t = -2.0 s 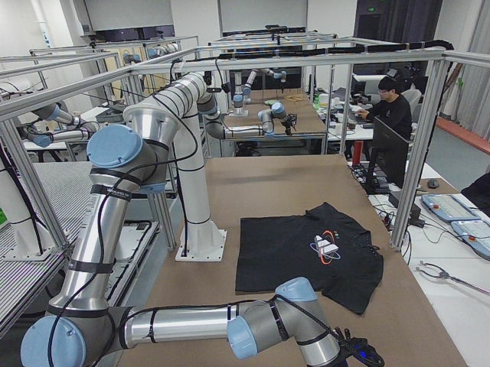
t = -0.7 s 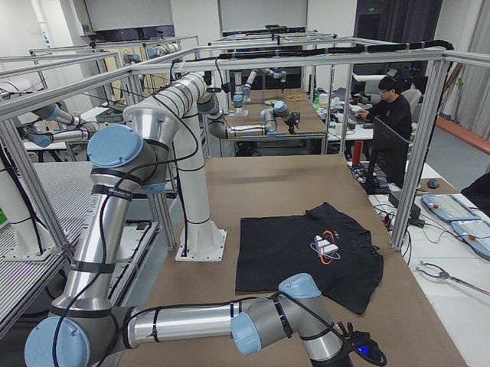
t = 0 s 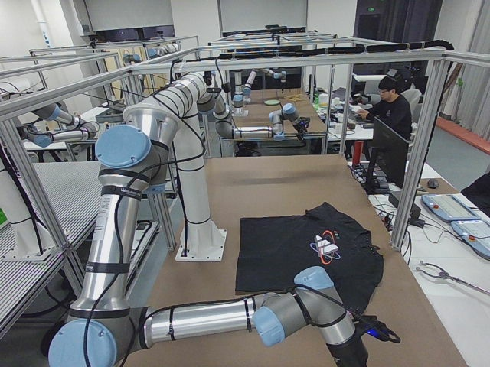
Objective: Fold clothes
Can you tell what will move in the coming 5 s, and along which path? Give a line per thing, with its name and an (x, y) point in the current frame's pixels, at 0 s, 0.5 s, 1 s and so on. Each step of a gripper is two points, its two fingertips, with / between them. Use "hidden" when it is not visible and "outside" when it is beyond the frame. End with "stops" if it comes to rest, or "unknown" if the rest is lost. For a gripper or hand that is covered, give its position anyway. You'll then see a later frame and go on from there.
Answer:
left gripper: (300, 141)/(303, 140) (312, 154)/(315, 153) (320, 171)/(322, 170) (324, 190)/(326, 189) (326, 201)/(327, 199) (325, 201)/(327, 200) (324, 202)/(326, 201) (325, 201)/(326, 200) (327, 200)/(328, 199) (324, 212)/(325, 211) (321, 223)/(322, 222)
right gripper: outside (388, 365)/(408, 365) (381, 351)/(399, 354) (369, 328)/(384, 334) (362, 315)/(376, 323) stops

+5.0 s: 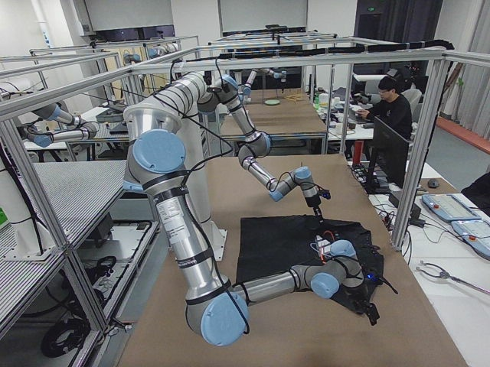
left gripper: (321, 222)/(322, 222) (320, 224)/(322, 224) (323, 230)/(326, 229) (323, 231)/(326, 230) (322, 232)/(325, 231) (322, 232)/(324, 231) (322, 232)/(324, 232) (322, 230)/(324, 229) (324, 224)/(327, 223) (326, 220)/(329, 218) (327, 218)/(330, 217)
right gripper: (361, 317)/(374, 325) (360, 316)/(372, 324) (360, 314)/(370, 321) (358, 317)/(367, 319) (355, 320)/(363, 317) (356, 318)/(362, 315) (357, 315)/(361, 313) (356, 304)/(359, 303) (347, 268)/(350, 266) (338, 251)/(341, 249) (330, 251)/(333, 250)

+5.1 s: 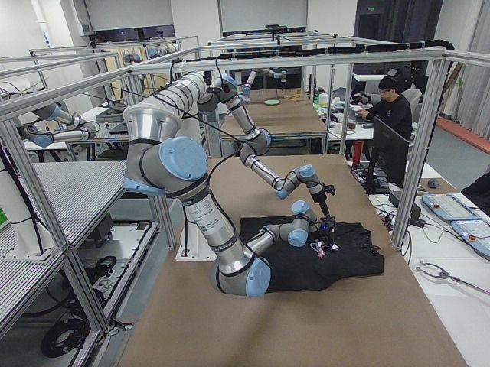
left gripper: (327, 218)/(330, 216) (323, 213)/(326, 211) (304, 209)/(307, 207) (275, 206)/(279, 205) (256, 209)/(260, 208) (243, 215)/(246, 214) stops
right gripper: (328, 252)/(332, 250) (323, 249)/(330, 246) (300, 251)/(308, 248) (265, 255)/(274, 252) (246, 263)/(255, 260) (233, 272)/(243, 268) (233, 272)/(243, 268) (232, 274)/(243, 270) (232, 276)/(242, 272) (231, 278)/(242, 275) (229, 293)/(240, 291)

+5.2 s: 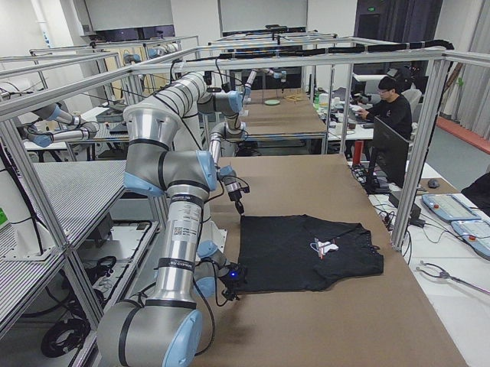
black t-shirt: (305, 252) (305, 252) (305, 252) (304, 252) (306, 249) (309, 246) (308, 244) (280, 242) (276, 243) (283, 245) (290, 246)
left gripper: (242, 216)/(243, 215) (242, 216)/(243, 215) (242, 216)/(243, 215) (242, 214)/(243, 213) (246, 204)/(248, 203) (254, 195)/(256, 195) (259, 187)/(261, 187) (241, 179)/(243, 179) (248, 178)/(250, 178) (267, 180)/(269, 180) (286, 183)/(288, 182)
right gripper: (228, 300)/(239, 298) (230, 297)/(238, 295) (232, 293)/(238, 292) (235, 287)/(239, 286) (242, 269)/(245, 268) (245, 257)/(248, 256) (246, 245)/(249, 245) (231, 245)/(234, 245) (239, 246)/(243, 246) (259, 248)/(262, 247) (279, 249)/(282, 248)

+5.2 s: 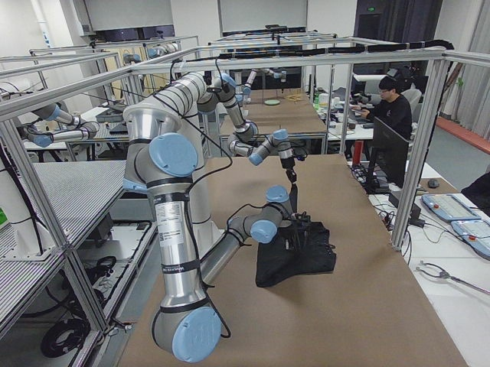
black t-shirt: (292, 247) (294, 247) (296, 247) (296, 248) (296, 248) (296, 248) (296, 248) (296, 248) (296, 248) (294, 245) (303, 240)
left gripper: (293, 183)/(296, 183) (300, 194)/(302, 193) (306, 203)/(308, 202) (306, 203)/(308, 202) (301, 203)/(304, 202) (285, 203)/(288, 202) (271, 209)/(274, 209) (268, 211)/(271, 211) (266, 212)/(269, 212) (269, 206)/(272, 205) (300, 202)/(302, 201)
right gripper: (286, 249)/(289, 248) (300, 257)/(303, 257) (312, 265)/(315, 264) (312, 265)/(317, 264) (311, 265)/(318, 264) (308, 265)/(315, 263) stops

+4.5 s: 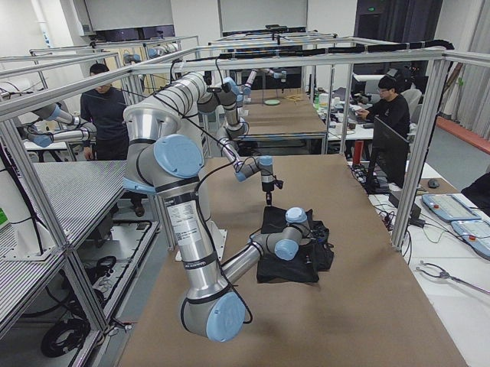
black t-shirt: (293, 245) (303, 240) (311, 239) (319, 238) (322, 238) (322, 239) (322, 239) (322, 239) (320, 239) (315, 241) (309, 243)
left gripper: (268, 206)/(270, 206) (298, 202)/(301, 201) (322, 204)/(324, 203) (343, 208)/(346, 207) (349, 205)/(351, 204) (347, 201)/(350, 200) (346, 201)/(349, 200) (345, 202)/(348, 201) stops
right gripper: (306, 263)/(314, 261) (306, 263)/(314, 261) (307, 264)/(315, 262) (308, 265)/(315, 263) (303, 262)/(311, 260) (297, 259)/(305, 256) (293, 259)/(300, 257) (288, 260)/(294, 258) (283, 261)/(287, 258) (274, 260)/(278, 258) (265, 260)/(269, 258)

